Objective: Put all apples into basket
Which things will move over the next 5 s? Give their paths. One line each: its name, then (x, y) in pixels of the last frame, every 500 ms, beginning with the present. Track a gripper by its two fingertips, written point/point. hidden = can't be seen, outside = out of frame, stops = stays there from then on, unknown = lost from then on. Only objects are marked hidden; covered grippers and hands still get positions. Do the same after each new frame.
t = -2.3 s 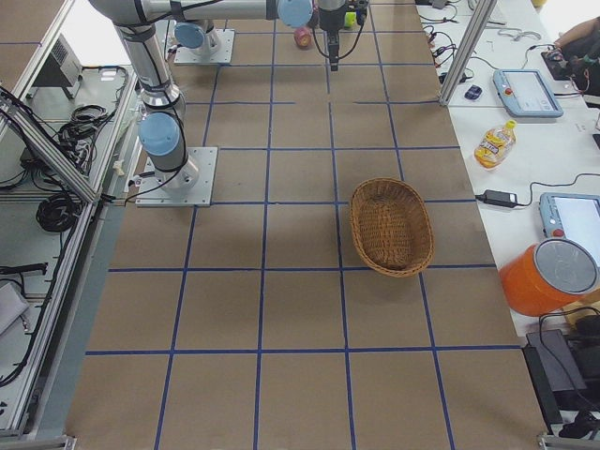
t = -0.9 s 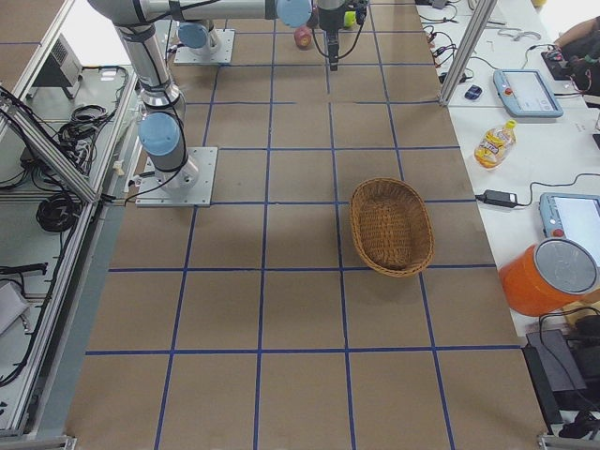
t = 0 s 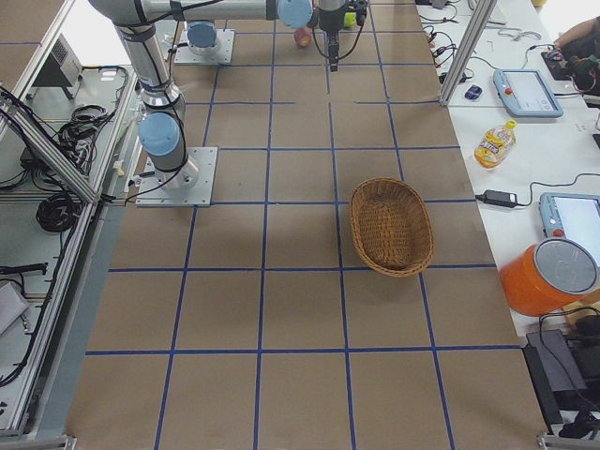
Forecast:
red and yellow apple: (302, 37) (302, 37) (302, 36) (310, 42) (319, 64) (326, 91) (329, 98) stops
robot's left gripper: (319, 9)/(319, 19) (310, 27)/(311, 38) (307, 33)/(308, 41) (316, 34)/(318, 42) (329, 63)/(329, 72) (334, 89)/(334, 98) (338, 76)/(338, 87) (341, 33)/(339, 43) (335, 1)/(330, 10) (320, 5)/(316, 13) (314, 10)/(310, 19)
robot's right gripper: (333, 52)/(334, 70) (333, 53)/(333, 71) (332, 56)/(333, 73) (335, 53)/(337, 71) (339, 62)/(341, 80) (337, 88)/(339, 106) (330, 101)/(332, 119) (329, 87)/(329, 106) (331, 75)/(331, 93) (328, 79)/(334, 95) (329, 82)/(336, 98)

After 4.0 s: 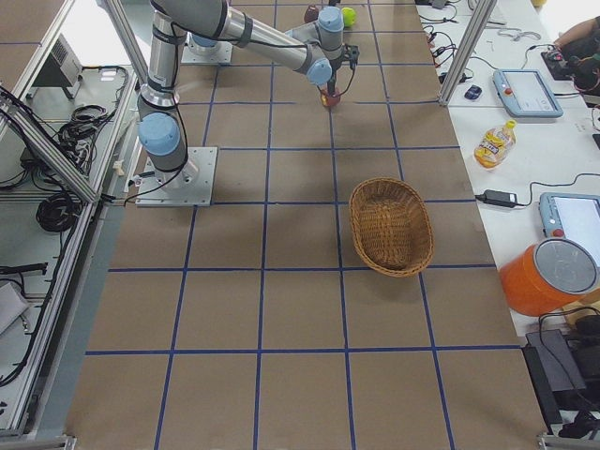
red and yellow apple: (329, 98) (329, 98) (330, 98) (330, 98) (341, 99) (354, 111) (375, 174) (392, 231) (396, 250) (400, 254) (402, 257)
dark red apple: (312, 14) (312, 14) (312, 14) (312, 14) (318, 13) (324, 18) (326, 56) (328, 91) (328, 98) stops
robot's left gripper: (336, 1)/(330, 11) (321, 4)/(317, 13) (314, 10)/(310, 19) (315, 5)/(312, 12) (322, 3)/(320, 10) (328, 23)/(327, 30) (329, 66)/(331, 73) (325, 85)/(327, 95) (337, 68)/(341, 77) (342, 23)/(343, 35) (346, 2)/(343, 12)
robot's right gripper: (331, 75)/(331, 93) (328, 79)/(334, 95) (330, 82)/(336, 98) (328, 88)/(335, 103) (341, 87)/(346, 101) (371, 121)/(375, 138) (386, 186)/(394, 205) (393, 226)/(402, 247) (391, 212)/(401, 235) (376, 139)/(385, 161) (354, 81)/(356, 100)

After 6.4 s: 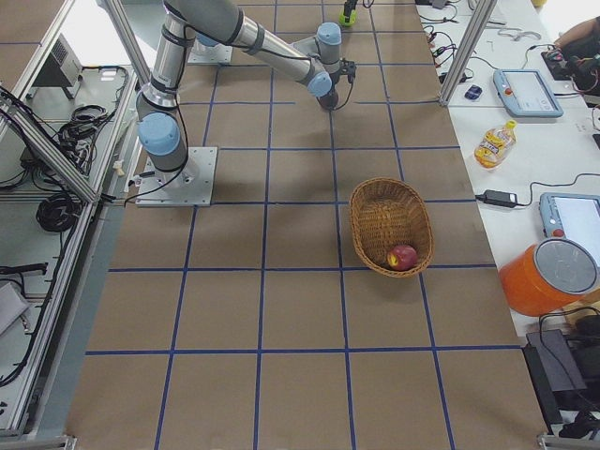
dark red apple: (328, 98) (347, 108) (366, 118) (376, 144) (382, 176) (388, 208) (390, 215) (391, 205) (391, 199) stops
green apple: (347, 17) (342, 27) (336, 37) (334, 53) (334, 73) (334, 92) (334, 99) stops
robot's left gripper: (352, 13)/(347, 22) (347, 12)/(343, 19) (339, 30)/(338, 38) (337, 69)/(338, 79) (335, 91)/(336, 102) (344, 69)/(347, 81) (342, 33)/(345, 44) outside/(328, 4) outside stops
robot's right gripper: (329, 92)/(330, 109) (338, 89)/(339, 103) (364, 105)/(368, 120) (382, 164)/(388, 182) (393, 208)/(401, 226) (391, 207)/(401, 230) (384, 159)/(392, 179) (367, 104)/(370, 122) (349, 84)/(351, 100) (339, 87)/(342, 103) (333, 91)/(336, 107)

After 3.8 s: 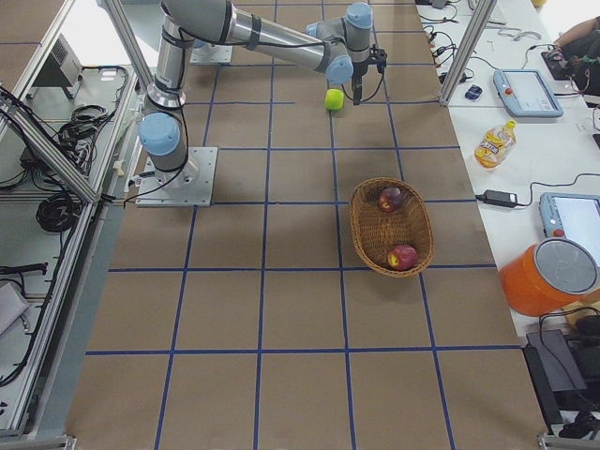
green apple: (334, 99) (334, 99) (334, 99) (334, 99) (334, 99) (335, 99) (340, 100) (364, 147) (387, 194) (392, 217) (390, 233)
robot's right gripper: (355, 87)/(356, 104) (342, 84)/(345, 100) (335, 91)/(338, 106) (332, 92)/(334, 108) (330, 94)/(332, 110) (334, 92)/(336, 108) (341, 91)/(342, 106) (363, 112)/(365, 129) (390, 177)/(397, 197) (391, 212)/(401, 236) (390, 185)/(401, 210)

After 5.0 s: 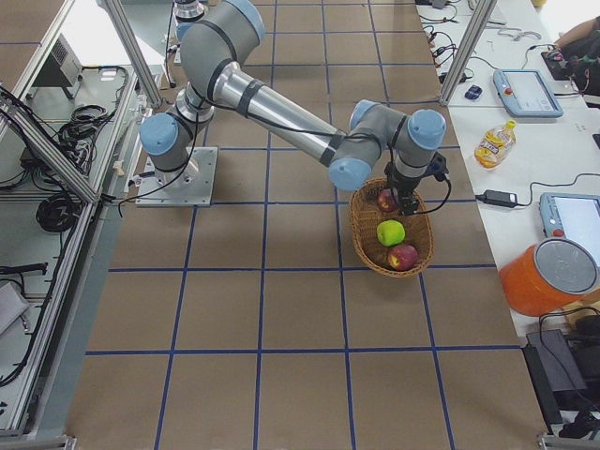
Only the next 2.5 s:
robot's right gripper: (390, 189)/(402, 214) (375, 116)/(383, 140) (350, 55)/(352, 74) (334, 39)/(333, 57) (329, 46)/(332, 64) (330, 46)/(333, 64)

